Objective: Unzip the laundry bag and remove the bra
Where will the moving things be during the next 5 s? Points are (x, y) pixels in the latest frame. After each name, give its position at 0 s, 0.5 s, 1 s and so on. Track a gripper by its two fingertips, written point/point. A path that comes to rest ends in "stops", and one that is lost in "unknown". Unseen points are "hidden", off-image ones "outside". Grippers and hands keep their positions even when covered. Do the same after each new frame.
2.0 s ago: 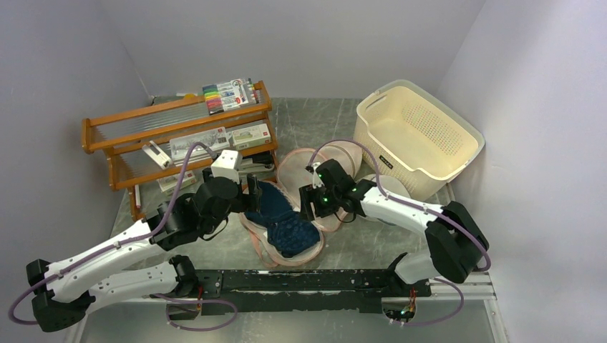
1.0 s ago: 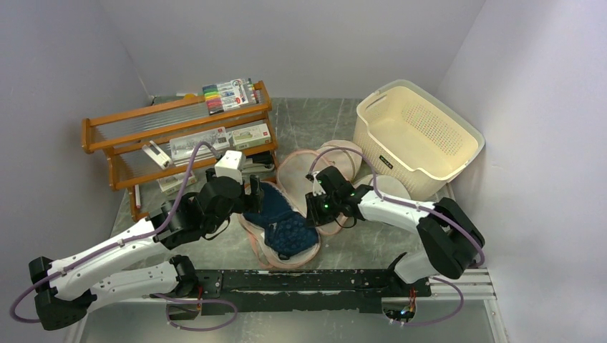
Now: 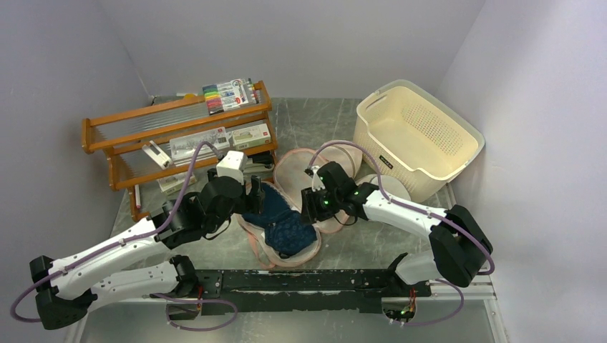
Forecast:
dark blue lace bra: (281, 223) (281, 223) (278, 224) (276, 225) (276, 224) (275, 224) (299, 200) (342, 155) (388, 114) (403, 111) (399, 133)
robot's right gripper: (300, 222)/(308, 219) (304, 226)/(316, 221) (303, 236)/(312, 233) (299, 239)/(309, 235) (296, 238)/(307, 234) (295, 237)/(302, 236) (297, 214)/(298, 213) (343, 158)/(344, 157) (383, 104)/(384, 104) (400, 97)/(401, 97) (398, 129)/(400, 130)

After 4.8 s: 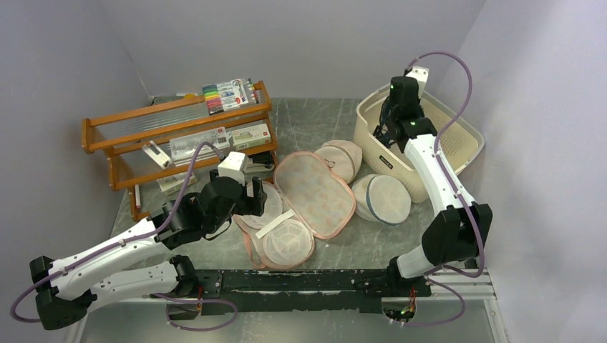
dark blue lace bra: (398, 127) (400, 140) (401, 146) stops
pink patterned mesh laundry bag: (294, 209) (294, 209) (294, 209) (294, 209) (294, 209) (294, 209) (292, 208) (283, 215) (277, 222) stops
robot's left gripper: (240, 189)/(266, 194) (241, 191)/(267, 197) (246, 192)/(271, 197) (252, 192)/(277, 199) (251, 192)/(276, 198) (252, 193)/(277, 200) (252, 194)/(276, 200) (252, 193)/(276, 200) (243, 188)/(268, 193) (244, 190)/(269, 195) (247, 192)/(272, 197)
robot's right gripper: (400, 111)/(401, 111) (397, 123)/(414, 130) (338, 144)/(358, 145) (330, 184)/(351, 182) (339, 187)/(355, 185) (338, 187)/(352, 185) (339, 181)/(340, 181) (298, 190)/(299, 189) (271, 219)/(271, 219) (264, 237)/(267, 236) (269, 221)/(280, 216)

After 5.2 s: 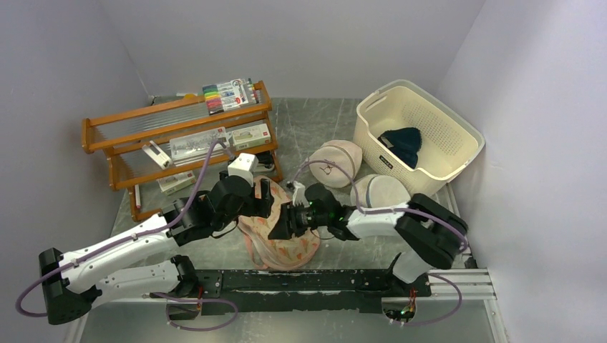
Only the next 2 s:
robot's left gripper: (248, 193)/(273, 198) (246, 192)/(271, 197) (246, 195)/(272, 200) (210, 119)/(239, 118) (138, 86)/(174, 89)
robot's right gripper: (268, 237)/(274, 234) (262, 247)/(265, 246) (307, 182)/(320, 181) (369, 130)/(401, 132) (440, 120)/(480, 125)

